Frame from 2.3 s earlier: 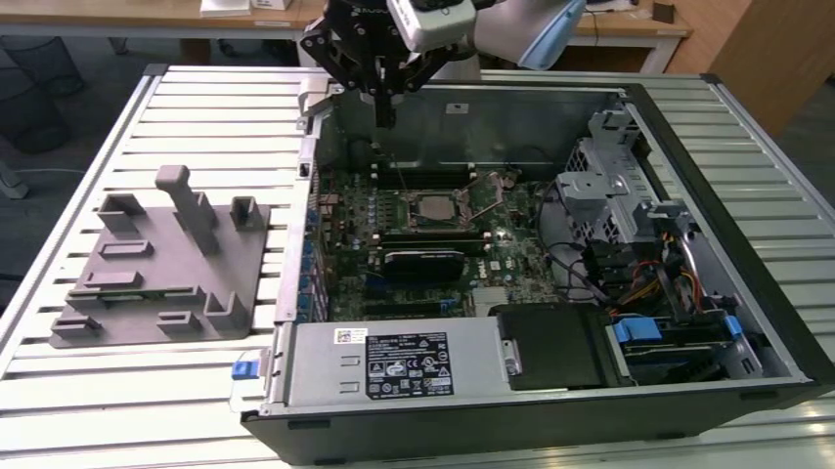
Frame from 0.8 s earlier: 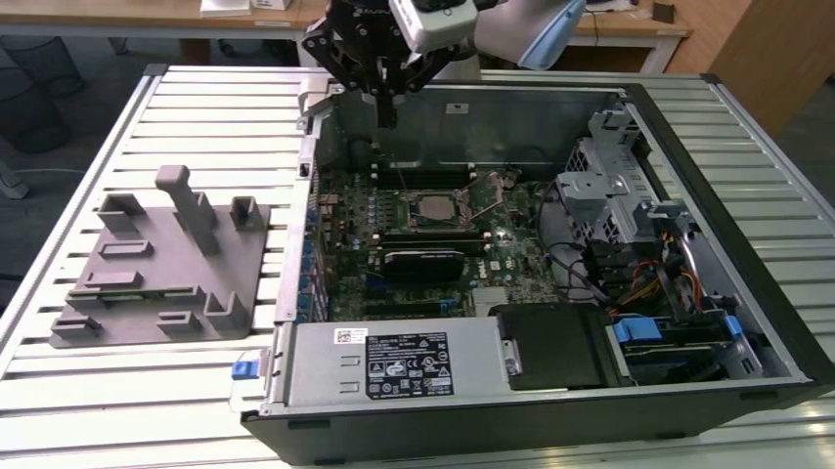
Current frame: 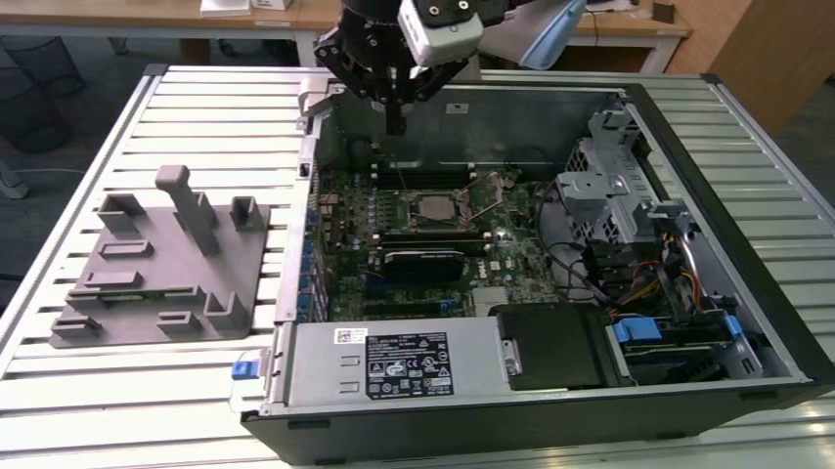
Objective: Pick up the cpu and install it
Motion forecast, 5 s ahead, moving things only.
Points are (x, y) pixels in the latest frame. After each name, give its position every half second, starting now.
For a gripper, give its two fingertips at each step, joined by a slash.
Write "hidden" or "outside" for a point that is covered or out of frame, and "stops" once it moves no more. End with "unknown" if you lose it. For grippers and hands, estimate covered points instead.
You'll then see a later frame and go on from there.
gripper: (397, 143)/(397, 143) (403, 148)/(402, 148) (405, 153)/(404, 153) (407, 158)/(406, 158) (408, 159)/(408, 159) (424, 162)/(424, 162) (426, 168)/(425, 168) (431, 173)/(430, 173) (444, 176)/(443, 176) (445, 180)/(445, 180) (448, 185)/(447, 185)

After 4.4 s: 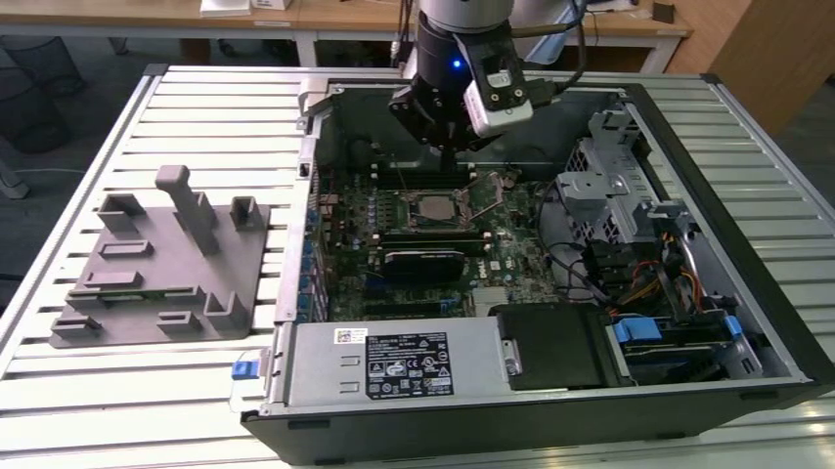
gripper: (445, 179)/(445, 179) (447, 184)/(446, 184) (454, 186)/(453, 186) (462, 186)/(461, 186) (468, 187)/(468, 187) (471, 188)/(470, 187) (473, 190)/(472, 190) (478, 189)/(478, 189) (482, 188)/(482, 188) stops

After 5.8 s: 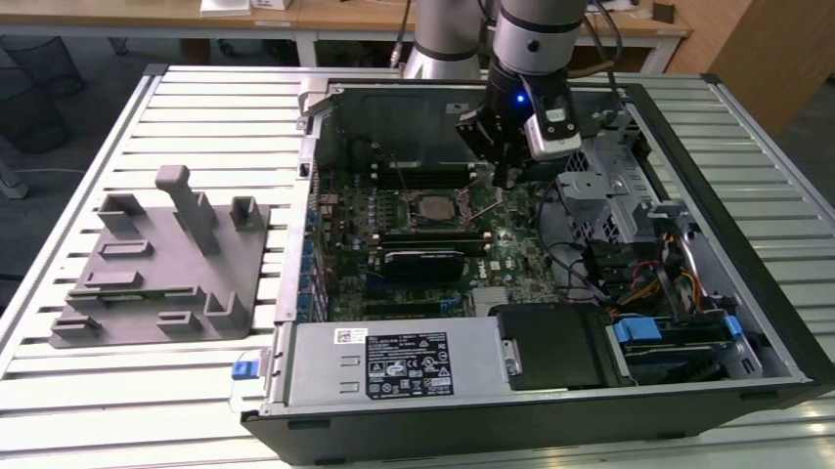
metal CPU socket retention plate: (483, 195) (483, 195) (483, 195) (483, 195) (483, 195) (482, 195) (480, 193) (475, 192) (471, 190) stops

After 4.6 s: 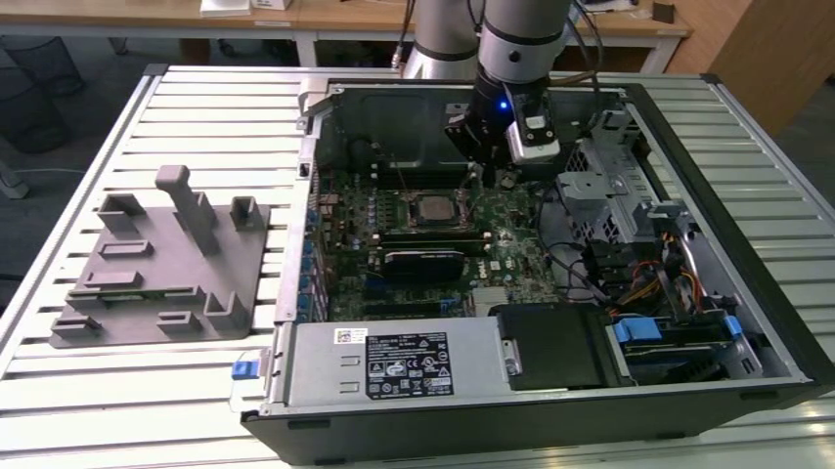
metal CPU socket retention plate: (468, 189) (467, 189) (464, 188) (462, 188) (449, 198) (437, 208) stops
gripper: (483, 188)/(483, 188) (482, 186)/(481, 186) (480, 185)/(479, 185) (476, 185)/(475, 185) (470, 185)/(469, 185) (465, 185)/(465, 185) stops

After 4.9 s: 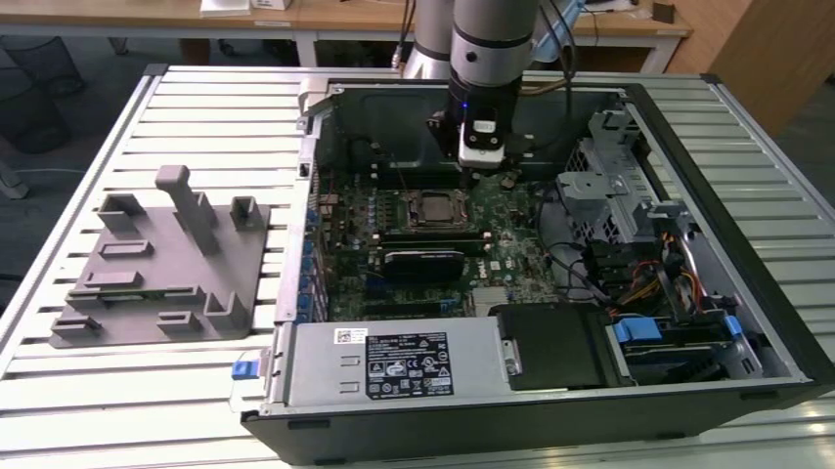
gripper: (466, 191)/(466, 191) (467, 193)/(466, 192) (464, 193)/(463, 193) (456, 194)/(456, 194) (456, 196)/(456, 196) (450, 199)/(449, 199) (439, 200)/(438, 200) (438, 201)/(438, 201) (434, 201)/(434, 201) (431, 200)/(431, 200) (427, 203)/(427, 203)

